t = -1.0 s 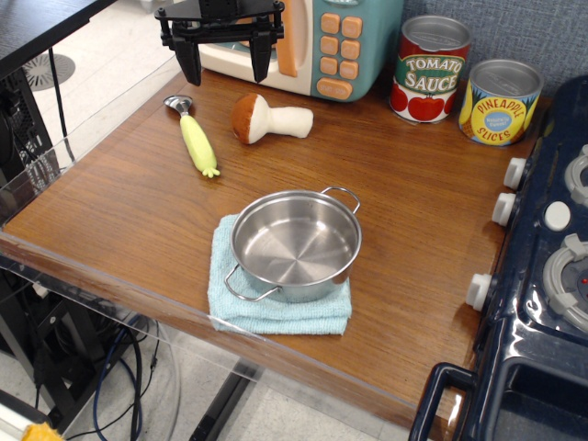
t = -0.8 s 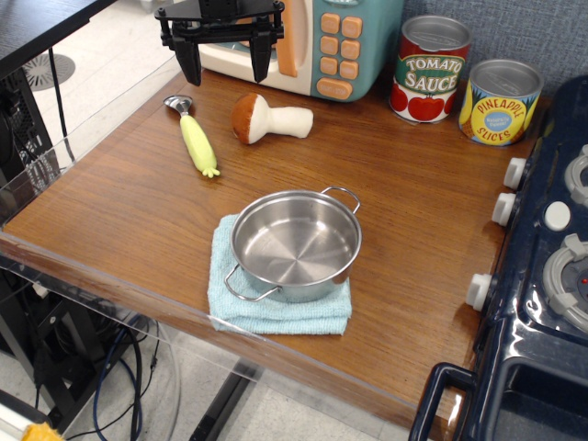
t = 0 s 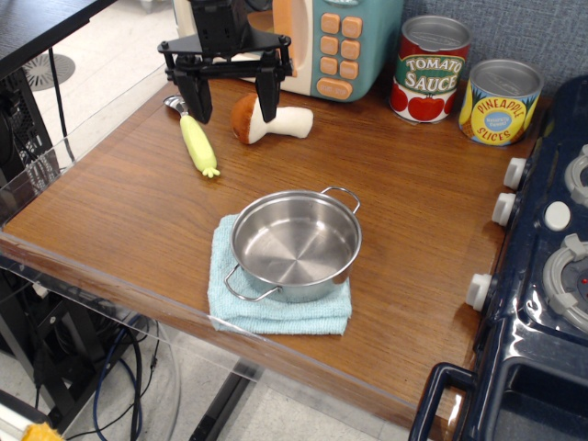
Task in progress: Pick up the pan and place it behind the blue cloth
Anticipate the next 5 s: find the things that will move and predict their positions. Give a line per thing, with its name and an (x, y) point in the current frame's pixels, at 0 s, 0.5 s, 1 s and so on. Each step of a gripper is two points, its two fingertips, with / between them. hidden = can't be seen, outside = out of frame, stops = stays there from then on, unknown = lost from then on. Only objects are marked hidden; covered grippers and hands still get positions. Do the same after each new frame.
silver metal pan: (295, 245) (295, 245) (295, 245) (305, 246) (313, 243) (313, 186) (347, 138) (363, 147) stops
black robot gripper: (203, 122)/(269, 120) (211, 173)/(275, 180) (230, 209)/(277, 223) (244, 229)/(260, 235) (248, 231)/(261, 236) (249, 174)/(262, 177) (288, 132)/(300, 132) (302, 145)/(318, 145) (288, 154)/(321, 156) (274, 130)/(326, 132) (265, 113)/(329, 113)

